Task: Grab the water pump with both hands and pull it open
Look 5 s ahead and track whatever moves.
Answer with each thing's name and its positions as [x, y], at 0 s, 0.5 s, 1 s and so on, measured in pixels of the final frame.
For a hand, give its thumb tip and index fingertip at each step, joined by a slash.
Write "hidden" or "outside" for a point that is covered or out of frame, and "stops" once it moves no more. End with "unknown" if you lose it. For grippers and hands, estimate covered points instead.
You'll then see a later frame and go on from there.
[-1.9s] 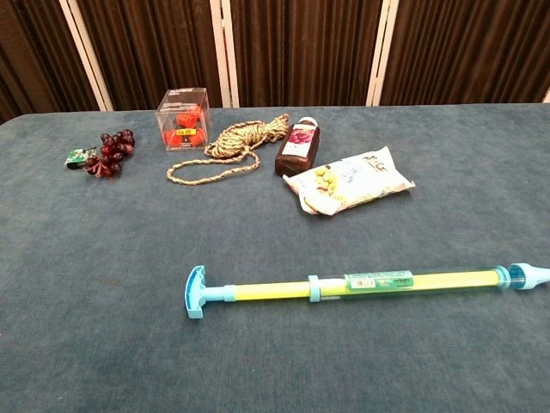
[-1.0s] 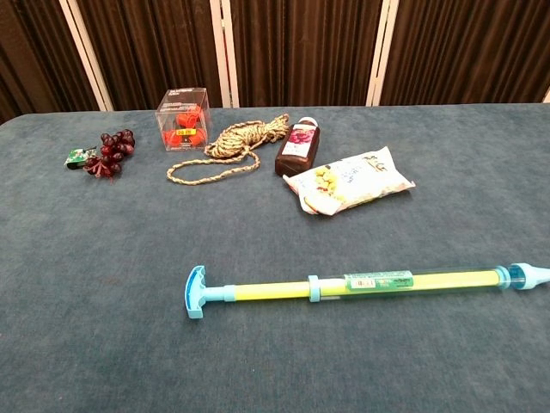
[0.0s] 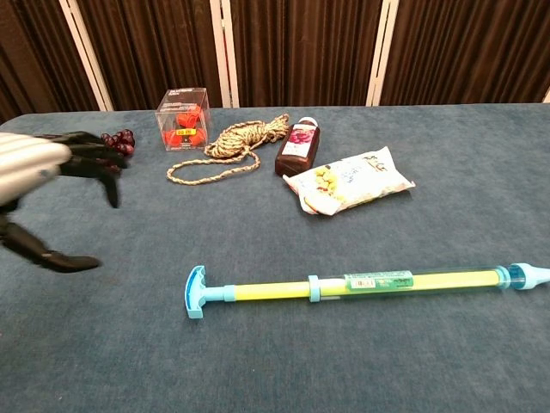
blue and yellow water pump: [370, 285] [370, 285] [370, 285] [366, 280] [364, 263] [425, 275] [444, 252] [457, 260] [449, 254] [446, 247] [451, 243]
left robot hand: [100, 262]/[115, 206] [213, 304]/[217, 256] [243, 312]/[236, 278] [247, 308]/[233, 289] [257, 306]/[237, 290] [281, 302]/[259, 283] [284, 281]/[261, 261] [290, 281]/[267, 259] [285, 275]/[263, 253] [285, 268]/[262, 247] [289, 265]/[266, 244]

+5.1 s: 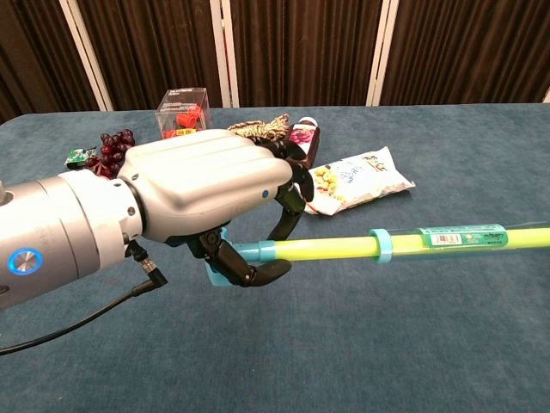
blue and yellow water pump: [452, 243] [455, 246] [450, 242] [441, 242] [448, 237] [457, 234] [462, 236] [458, 235] [460, 227] [458, 219] [455, 200]
left robot hand: [290, 264]/[266, 244] [296, 268]/[271, 246] [291, 259]/[266, 238] [285, 257]/[261, 236] [289, 254]/[265, 233] [295, 253]/[269, 231] [300, 255]/[274, 233] [302, 255]/[276, 233] [295, 252]/[269, 231] [281, 252]/[256, 232] [253, 247]/[230, 228]

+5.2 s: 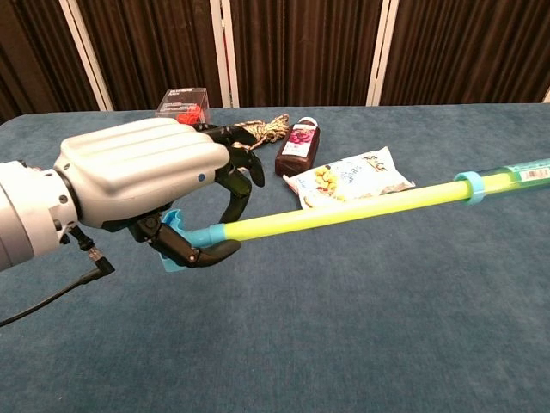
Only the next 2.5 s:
blue and yellow water pump: [454, 191] [456, 183] [451, 183] [450, 185] [447, 197] [436, 250]
left robot hand: [241, 244]/[218, 226] [218, 244]/[198, 226] [205, 247]/[185, 230] [199, 250]/[180, 232] [192, 252]/[217, 212] [163, 277]/[215, 175]

